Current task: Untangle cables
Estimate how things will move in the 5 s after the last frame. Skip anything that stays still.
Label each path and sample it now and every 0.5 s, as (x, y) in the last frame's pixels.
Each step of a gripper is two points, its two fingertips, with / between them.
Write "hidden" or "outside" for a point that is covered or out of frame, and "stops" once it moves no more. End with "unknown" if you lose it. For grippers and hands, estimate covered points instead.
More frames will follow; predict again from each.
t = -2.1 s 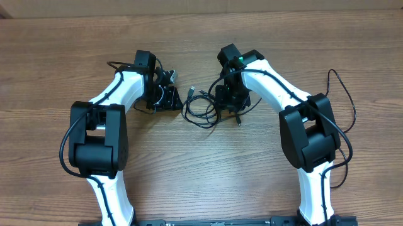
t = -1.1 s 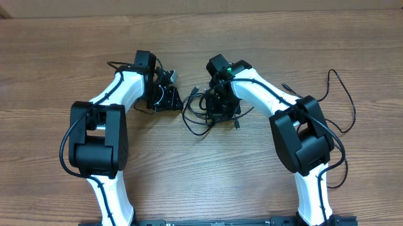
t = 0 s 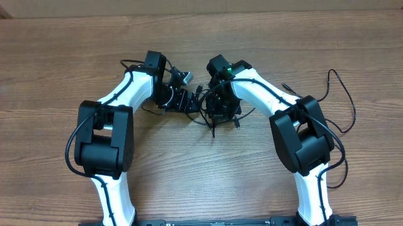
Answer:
black coiled USB cable: (205, 107) (204, 107) (204, 108) (194, 108) (187, 106) (182, 104) (180, 105) stops
thin black cable: (217, 115) (215, 116) (213, 116) (209, 115) (205, 110) (201, 107) stops
robot's left gripper: (187, 108)/(199, 109) (192, 106)/(203, 106) (193, 102)/(201, 102) (175, 108)/(175, 108) (169, 106)/(170, 106) (166, 104)/(168, 104) (161, 103)/(163, 103) stops
robot's right gripper: (214, 120)/(214, 120) (215, 121)/(215, 121) (214, 120)/(214, 120) (212, 120)/(212, 120) (211, 118)/(211, 118) (215, 96)/(215, 96) (219, 87)/(226, 87) (199, 103)/(215, 102) (197, 107)/(212, 105) (199, 110)/(210, 109) (202, 109)/(206, 108)

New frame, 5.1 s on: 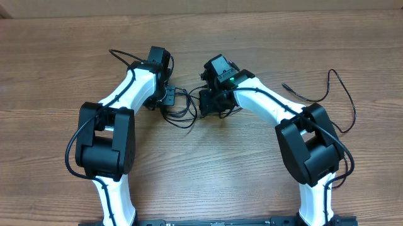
black coiled USB cable: (178, 105) (177, 105) (174, 103) (172, 100) (167, 105) (166, 105) (166, 105) (166, 105) (165, 104) stops
thin black cable: (200, 109) (199, 109) (193, 108) (193, 107) (197, 112) (195, 112) (194, 112) (189, 114) (183, 114) (181, 114) (184, 111)
robot's left gripper: (160, 103)/(164, 103) (160, 103)/(164, 103) (160, 103)/(164, 103) (162, 103)/(165, 103) (145, 103)/(149, 103) (145, 102)/(150, 102) (146, 102)/(151, 103) (147, 103)/(152, 103) (150, 103)/(154, 103) (152, 103)/(155, 103) (155, 104)/(158, 104)
robot's right gripper: (201, 109)/(205, 109) (202, 112)/(202, 112) (199, 104)/(199, 104) (214, 87)/(214, 87) (223, 83)/(223, 83) (202, 111)/(208, 114) (193, 125)/(200, 127) (177, 124)/(182, 125) (168, 111)/(171, 111) (164, 112)/(165, 112) (174, 101)/(174, 101)

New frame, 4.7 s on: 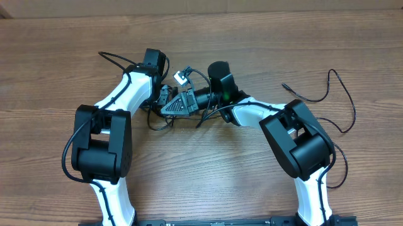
black coiled USB cable: (164, 103) (167, 100) (163, 100) (158, 101) (155, 101) (155, 101) (155, 100) (155, 100) (160, 102) (172, 100) (185, 96)
thin black cable: (181, 114) (186, 110) (186, 110) (187, 109) (187, 109) (187, 109) (187, 109) (187, 109) (190, 112) (200, 106) (211, 97)
robot's left gripper: (152, 103)/(155, 103) (156, 103)/(160, 103) (148, 101)/(152, 101) (134, 102)/(142, 101) (139, 77)/(157, 75) (118, 91)/(134, 85) (128, 99)/(142, 96) (134, 100)/(141, 98) (140, 104)/(145, 102) (141, 101)/(147, 98) (138, 100)/(154, 92)
robot's right gripper: (164, 112)/(164, 112) (186, 96)/(186, 96) (221, 70)/(221, 70) (230, 63)/(229, 66) (211, 72)/(211, 78) (214, 97)/(217, 101) (192, 116)/(200, 116) (179, 123)/(192, 123) (193, 123)/(193, 123) (218, 111)/(218, 111) (233, 91)/(233, 91)

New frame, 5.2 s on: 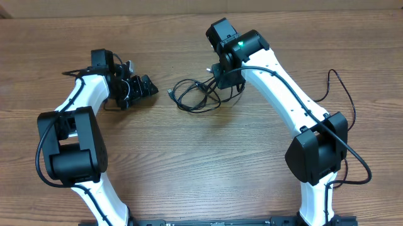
black coiled USB cable: (191, 95) (193, 95) (197, 98) (195, 98) (196, 99) (197, 100) (198, 100) (198, 100) (198, 100) (199, 101) (201, 105)
thin black cable: (215, 94) (217, 94) (222, 98) (220, 102) (221, 105) (223, 109) stops
robot's left gripper: (139, 100)/(158, 90) (160, 112)/(181, 105) (160, 98)/(178, 92) (148, 101)/(171, 95) (153, 102)/(177, 95) (154, 103)/(178, 97) (160, 104)/(182, 99) (168, 106)/(186, 103) (172, 104)/(186, 102) (179, 107)/(185, 106) (186, 110)/(186, 110)
robot's right gripper: (230, 81)/(230, 81) (224, 87)/(224, 87) (238, 94)/(238, 94) (228, 96)/(228, 96) (244, 110)/(244, 110) (241, 108)/(245, 107) (230, 100)/(247, 97) (219, 91)/(236, 89) (215, 95)/(232, 94) (214, 96)/(232, 95) (208, 93)/(223, 93)

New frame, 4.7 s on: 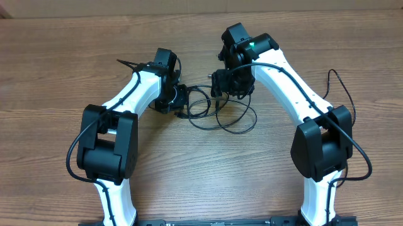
black coiled USB cable: (199, 102) (203, 108) (201, 109) (198, 109) stops
robot's left gripper: (182, 107)/(182, 107) (192, 108)/(192, 108) (183, 108)/(184, 108) (181, 108)/(182, 108) stops
robot's right gripper: (214, 95)/(231, 94) (205, 95)/(217, 96) (200, 99)/(209, 102) (197, 103)/(202, 104) (187, 106)/(194, 106) (188, 106)/(193, 106) (185, 105)/(197, 106) (186, 105)/(198, 105) (188, 103)/(197, 104) (183, 107)/(191, 107) (186, 105)/(193, 106)

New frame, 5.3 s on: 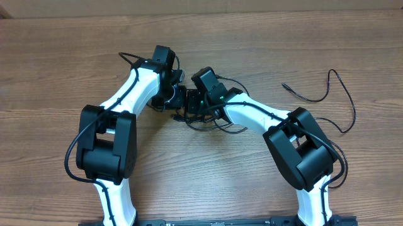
black coiled USB cable: (196, 110) (196, 110) (196, 110) (196, 110) (196, 112) (197, 114) (198, 115) (194, 113) (186, 108) (179, 105) (177, 105)
robot's left gripper: (180, 107)/(180, 107) (180, 107)/(180, 107) (179, 106)/(180, 106) (178, 108)/(179, 108) (182, 109)/(182, 109) (191, 113)/(192, 113) (191, 113)/(191, 113) (170, 113)/(172, 113) (158, 115)/(159, 115) (140, 117)/(144, 117) (135, 118)/(139, 117)
robot's right gripper: (186, 106)/(191, 106) (189, 111)/(189, 111) (188, 98)/(192, 97) (183, 109)/(192, 108) (185, 106)/(198, 106) (191, 105)/(195, 105) (193, 109)/(193, 109) (203, 105)/(203, 105) (215, 91)/(215, 91) (232, 86)/(232, 86) (236, 86)/(236, 86)

